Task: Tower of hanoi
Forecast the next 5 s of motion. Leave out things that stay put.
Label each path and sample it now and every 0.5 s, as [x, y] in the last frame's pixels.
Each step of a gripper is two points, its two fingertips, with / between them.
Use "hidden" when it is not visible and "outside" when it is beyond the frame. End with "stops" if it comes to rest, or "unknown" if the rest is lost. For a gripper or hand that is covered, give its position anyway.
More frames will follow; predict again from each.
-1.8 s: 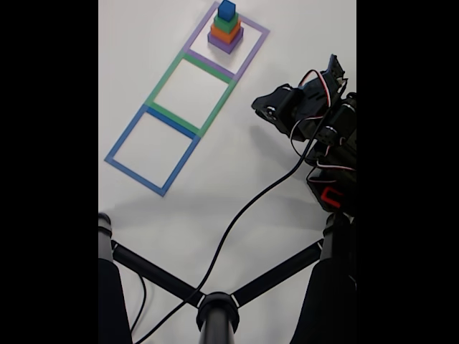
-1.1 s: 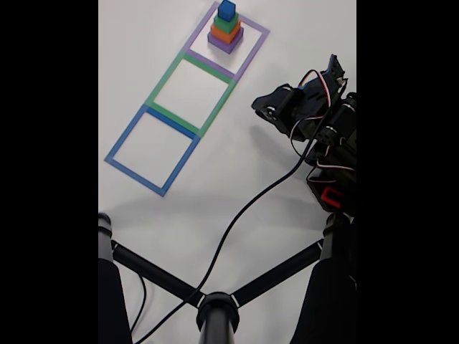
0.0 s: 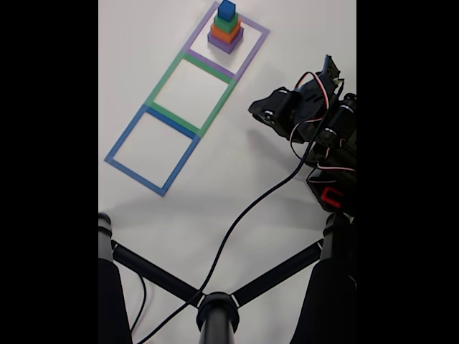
black robot gripper: [250, 110]/[253, 104] [250, 104]/[253, 98] [245, 41]/[247, 34] [265, 16]/[266, 10] [271, 12]/[272, 7] [254, 18]/[274, 7] [237, 17]/[271, 2] [228, 18]/[263, 2] [221, 25]/[254, 5] [217, 23]/[249, 4] [213, 19]/[245, 2]

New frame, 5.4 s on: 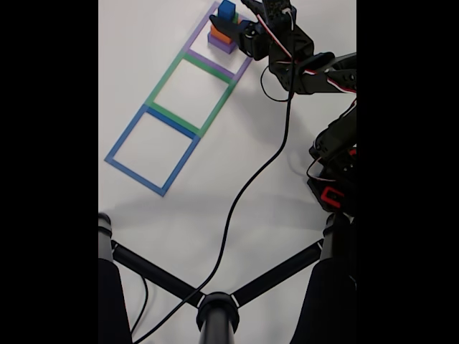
small blue cube: [227, 10] [227, 10] [227, 10] [227, 9] [227, 6] [227, 4] hidden hidden [248, 29] [231, 53] [214, 75]
black robot gripper: [210, 16]/[241, 0] [208, 16]/[238, 0] [206, 17]/[234, 0] [206, 15]/[231, 1] [211, 11]/[232, 0] [216, 6]/[233, 0] [224, 0]/[242, 0] [256, 0]/[270, 0] [250, 23]/[265, 11] [222, 60]/[237, 43] [206, 81]/[218, 66]

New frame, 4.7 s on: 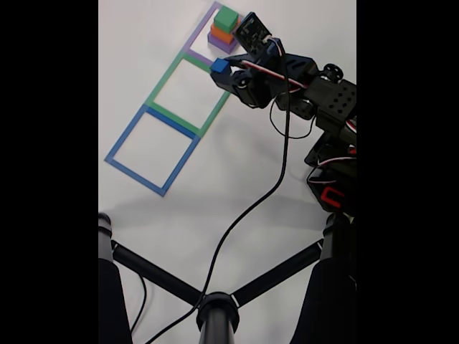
small blue cube: [220, 68] [210, 79] [201, 89] [195, 91] stops
black robot gripper: [212, 75]/[224, 59] [202, 85]/[214, 70] [193, 94]/[204, 79] [187, 96]/[197, 82] [185, 98]/[197, 82] [180, 94]/[193, 76] [206, 69]/[214, 58] [252, 35]/[257, 29] [260, 22]/[271, 14] [242, 27]/[263, 14] [225, 32]/[255, 13]

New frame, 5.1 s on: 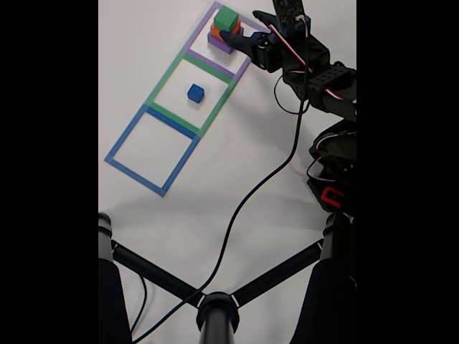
green block: [226, 19] [226, 19] [226, 19] [226, 19] [226, 19] [226, 19] [225, 19] [224, 19] [221, 12] [227, 3] [229, 30]
black robot gripper: [221, 33]/[254, 13] [220, 39]/[258, 15] [215, 41]/[254, 15] [206, 40]/[245, 13] [199, 40]/[238, 11] [199, 37]/[236, 10] [205, 31]/[235, 11] [211, 25]/[232, 11] [209, 17]/[230, 5] [216, 9]/[236, 1] [218, 41]/[238, 21]

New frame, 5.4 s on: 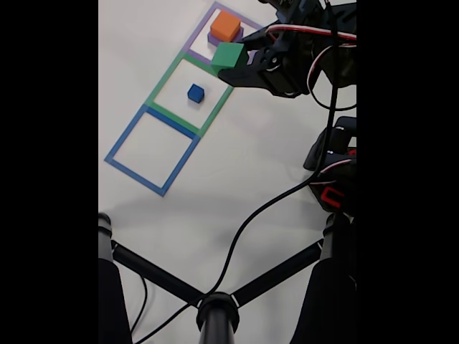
green block: [229, 59] [201, 103] [180, 134] [173, 139] [165, 145] [158, 150] stops
black robot gripper: [219, 75]/[240, 42] [194, 118]/[206, 88] [175, 146]/[183, 121] [167, 153]/[174, 127] [159, 161]/[166, 133] [151, 168]/[157, 138] [147, 144]/[152, 123] [192, 109]/[197, 93] [245, 72]/[250, 62] [226, 84]/[242, 65] [203, 101]/[223, 75]

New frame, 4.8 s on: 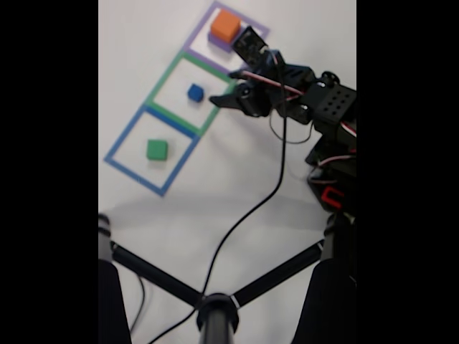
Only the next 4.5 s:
small blue cube: [196, 93] [196, 93] [196, 93] [196, 93] [196, 93] [196, 85] [197, 71] [212, 64] [224, 95] [215, 118]
black robot gripper: [209, 99]/[229, 75] [194, 105]/[215, 75] [188, 106]/[209, 76] [183, 109]/[202, 81] [183, 104]/[198, 83] [185, 90]/[197, 75] [186, 76]/[199, 60] [202, 72]/[214, 53] [212, 107]/[222, 80] [204, 130]/[209, 105]

